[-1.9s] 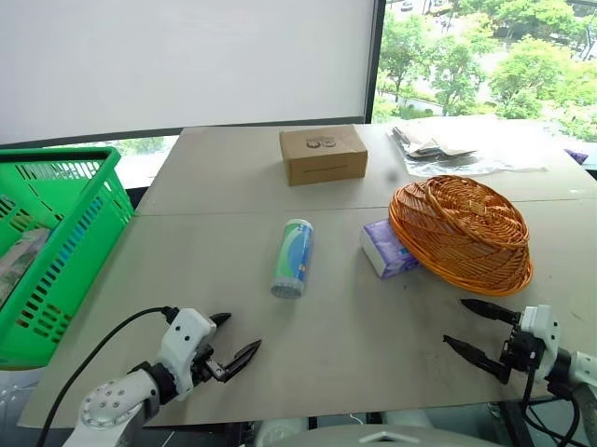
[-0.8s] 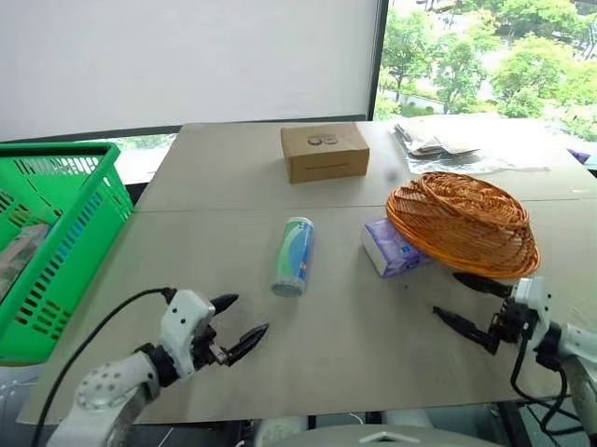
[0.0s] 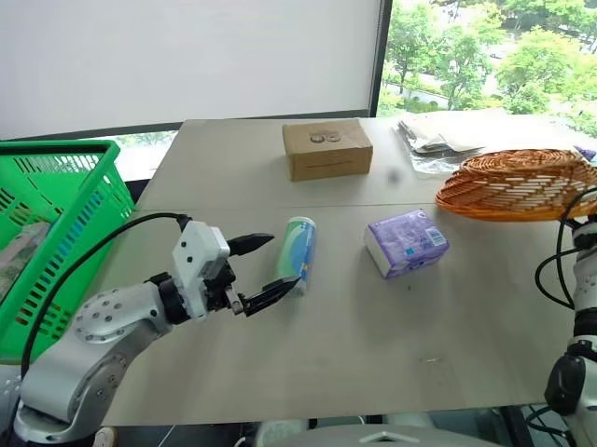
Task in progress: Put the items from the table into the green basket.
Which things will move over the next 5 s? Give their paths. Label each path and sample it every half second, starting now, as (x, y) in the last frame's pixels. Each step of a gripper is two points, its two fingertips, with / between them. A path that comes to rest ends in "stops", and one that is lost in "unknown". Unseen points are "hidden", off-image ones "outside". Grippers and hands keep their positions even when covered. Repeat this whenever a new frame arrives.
orange wicker basket: (522, 186) (452, 252) (516, 189) (505, 196) (493, 207) (489, 205) (490, 205) (486, 208) (482, 211) (473, 209) (482, 210)
green and blue cylindrical pack: (296, 256) (276, 259) (283, 259) (284, 257) (284, 258) (285, 257) (289, 257) (294, 259) (298, 261) (246, 235) (141, 189)
purple tissue pack: (406, 243) (367, 252) (378, 252) (378, 250) (378, 250) (378, 250) (381, 251) (379, 252) (377, 253) (370, 251) (374, 253)
left gripper: (275, 237)/(301, 277) (284, 237)/(312, 277) (287, 233)/(314, 273) (288, 234)/(315, 274) (289, 233)/(316, 272) (271, 236)/(298, 275) (255, 239)/(284, 275) (268, 245)/(299, 268) (280, 251)/(314, 261) (229, 228)/(262, 236) (123, 178)/(155, 186)
right gripper: (553, 195)/(518, 202) (485, 260)/(463, 284) (544, 197)/(512, 210) (540, 200)/(510, 215) outside outside (418, 228)/(400, 261) (421, 233)/(406, 273) (424, 238)/(412, 286) (407, 217)/(393, 265) (387, 196)/(373, 243)

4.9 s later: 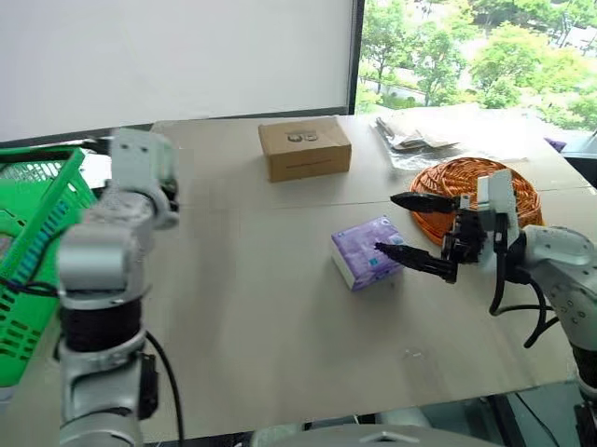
orange wicker basket: (477, 208) (501, 218) (516, 224) (508, 221) (496, 216) (496, 216) (498, 217) (497, 217) (479, 211) (451, 204) (459, 204)
green and blue cylindrical pack: (158, 183) (77, 214) (28, 233) hidden hidden hidden hidden hidden hidden hidden hidden
purple tissue pack: (371, 252) (387, 255) (398, 257) (395, 256) (385, 251) (376, 242) (368, 242) (362, 245) (350, 242) (333, 237) (252, 167)
left gripper: (141, 178)/(175, 185) (53, 177)/(76, 191) (57, 163)/(83, 183) (182, 177)/(217, 209) (244, 229)/(267, 271) (244, 226)/(268, 268) (260, 218)/(284, 261) (312, 221)/(325, 264) (340, 224)/(343, 265) (341, 221)/(340, 256) (258, 149)/(266, 186)
right gripper: (390, 197)/(375, 245) (378, 189)/(365, 237) (378, 197)/(366, 245) (397, 224)/(388, 268) (407, 237)/(403, 269) (399, 241)/(396, 254) (375, 219)/(372, 227) (411, 235)/(398, 260) (454, 258)/(432, 293) (470, 264)/(442, 296) (417, 218)/(396, 257)

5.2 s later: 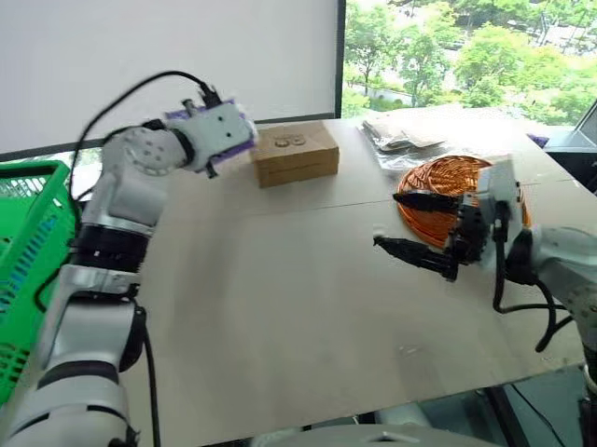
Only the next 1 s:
orange wicker basket: (463, 204) (496, 219) (523, 231)
purple tissue pack: (211, 131) (122, 172) (62, 222)
left gripper: (216, 114)/(229, 151) (118, 135)/(136, 168) (19, 151)/(58, 182)
right gripper: (392, 196)/(373, 238) (359, 182)/(343, 226) (336, 172)/(322, 218)

